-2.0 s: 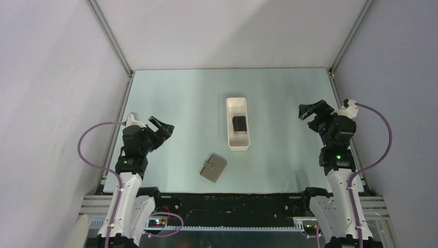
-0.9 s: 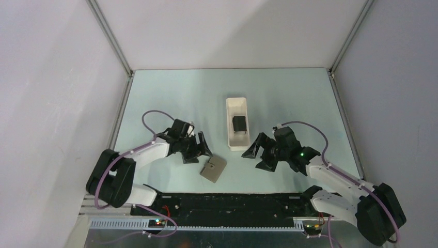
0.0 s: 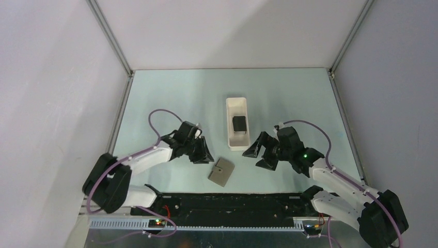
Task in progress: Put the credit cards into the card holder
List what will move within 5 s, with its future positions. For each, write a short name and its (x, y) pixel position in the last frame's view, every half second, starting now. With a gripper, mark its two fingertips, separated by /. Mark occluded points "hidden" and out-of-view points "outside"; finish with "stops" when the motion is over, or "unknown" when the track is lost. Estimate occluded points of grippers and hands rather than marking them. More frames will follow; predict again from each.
grey card holder: (221, 172) (225, 171) (228, 171) (232, 168) (236, 165) (239, 164) (235, 160) (223, 164) (224, 165) (226, 166) (228, 165)
robot's left gripper: (209, 162)/(213, 160) (207, 171)/(215, 168) (217, 175)/(225, 172) (225, 173)/(231, 170) (229, 170)/(234, 168) (226, 166)/(233, 163) (220, 165)/(231, 161) (206, 157)/(221, 154) (213, 156)/(228, 157) (218, 166)/(229, 165) (222, 170)/(231, 168)
robot's right gripper: (243, 155)/(255, 164) (232, 165)/(245, 175) (228, 165)/(240, 174) (228, 165)/(239, 174) (233, 161)/(237, 164) (238, 159)/(238, 159) (245, 163)/(247, 164) (241, 165)/(248, 169) (234, 169)/(242, 175) (230, 166)/(235, 171) (231, 163)/(234, 166)

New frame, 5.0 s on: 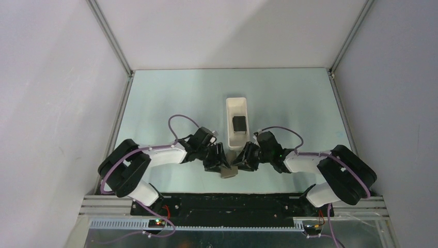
grey card holder: (229, 165) (227, 159) (231, 157) (234, 159) (232, 156) (225, 151) (211, 137) (216, 140) (219, 139) (225, 139) (232, 145)
robot's left gripper: (222, 171)/(230, 168) (220, 166)/(230, 163) (220, 145)/(228, 144) (226, 150)/(231, 149) (232, 149)/(232, 149) (225, 141)/(225, 141) (218, 135)/(218, 135) (223, 143)/(223, 143) (225, 145)/(225, 145) (216, 138)/(232, 154) (217, 133)/(226, 137)
robot's right gripper: (231, 164)/(234, 167) (231, 163)/(231, 163) (238, 158)/(238, 158) (239, 161)/(239, 161) (238, 159)/(238, 159) (245, 144)/(252, 149) (246, 135)/(251, 143) (234, 128)/(238, 138) (221, 139)/(221, 139) (235, 132)/(235, 132) (254, 141)/(254, 141)

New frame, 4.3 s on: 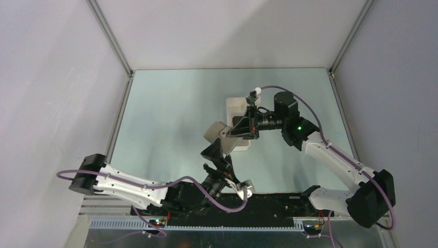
grey card holder: (222, 137) (230, 143) (237, 149) (243, 154) (241, 154) (239, 155) (238, 154) (242, 161) (242, 164) stops
robot's left gripper: (221, 139)/(230, 153) (213, 130)/(228, 138) (237, 152)/(239, 154) (238, 154)/(238, 155) (238, 152)/(238, 152) (236, 154)/(236, 154) (236, 155)/(236, 155) (239, 157)/(239, 157) (239, 164)/(239, 164) stops
robot's right gripper: (228, 135)/(228, 135) (254, 137)/(254, 137) (249, 153)/(249, 153) (246, 151)/(246, 151) (245, 142)/(255, 138) (238, 157)/(254, 142) (241, 151)/(250, 143) (247, 142)/(251, 140) (247, 145)/(258, 137) (242, 165)/(254, 151) (243, 157)/(249, 151)

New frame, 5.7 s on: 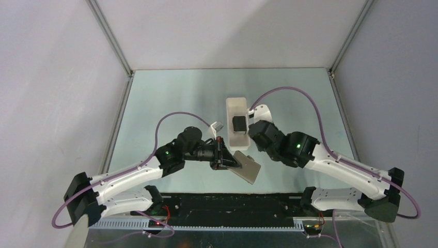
grey card holder: (245, 167) (243, 161) (243, 161) (243, 160) (243, 159) (243, 157) (242, 155) (240, 153) (240, 152) (246, 150) (258, 147)
robot's left gripper: (242, 167)/(242, 167) (239, 161)/(239, 161) (239, 160)/(239, 160) (239, 160)/(239, 160) (239, 159)/(239, 159) (238, 158)/(238, 158) (237, 155)/(237, 155) (235, 153)/(235, 153) (234, 151)/(235, 153) (212, 134)/(222, 141) (206, 128)/(219, 137)
robot's right gripper: (259, 136)/(265, 133) (256, 150)/(272, 140) (241, 157)/(250, 149) (252, 139)/(252, 139) (248, 143)/(258, 139) (247, 145)/(252, 143) (245, 142)/(247, 141) (239, 142)/(240, 142) (239, 142)/(239, 142) (247, 138)/(247, 138) (259, 137)/(259, 137)

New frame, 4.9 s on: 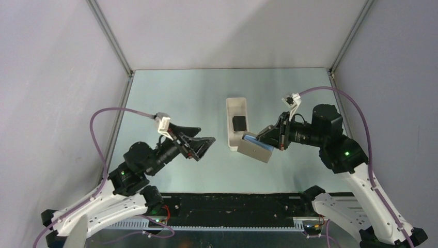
grey card holder: (256, 147) (265, 143) (257, 148) (252, 148) (252, 148) (251, 147) (251, 149) stops
robot's left gripper: (202, 128)/(215, 136) (221, 132)/(232, 135) (231, 132)/(238, 139) (241, 143)/(246, 151) (240, 153)/(244, 159) (232, 139)/(236, 151) (231, 132)/(238, 140) (234, 134)/(240, 143) (237, 132)/(241, 141) (239, 132)/(242, 142) (240, 129)/(244, 138)
robot's right gripper: (257, 137)/(257, 137) (266, 135)/(266, 135) (256, 141)/(256, 141) (252, 137)/(252, 137) (254, 130)/(254, 130) (253, 132)/(253, 132) (253, 135)/(253, 135) stops

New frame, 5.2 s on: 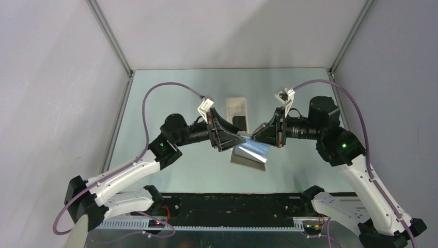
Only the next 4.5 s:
grey card holder: (250, 151) (249, 149) (249, 147) (249, 145) (248, 143) (248, 142) (248, 141) (248, 140) (248, 138) (250, 132)
robot's left gripper: (242, 130)/(246, 139) (244, 142)/(248, 152) (245, 147)/(248, 156) (250, 149)/(250, 149) (248, 143)/(248, 143) (248, 141)/(248, 141) (249, 142)/(249, 142) (250, 143)/(250, 143) (249, 142)/(249, 142) (251, 151)/(251, 151)
robot's right gripper: (252, 137)/(252, 137) (252, 132)/(252, 132) (253, 128)/(253, 128) (251, 127)/(251, 127) (256, 126)/(266, 124) (251, 136)/(257, 132) (259, 131)/(266, 127) (248, 137)/(255, 132) (247, 132)/(247, 132) (252, 123)/(252, 123)

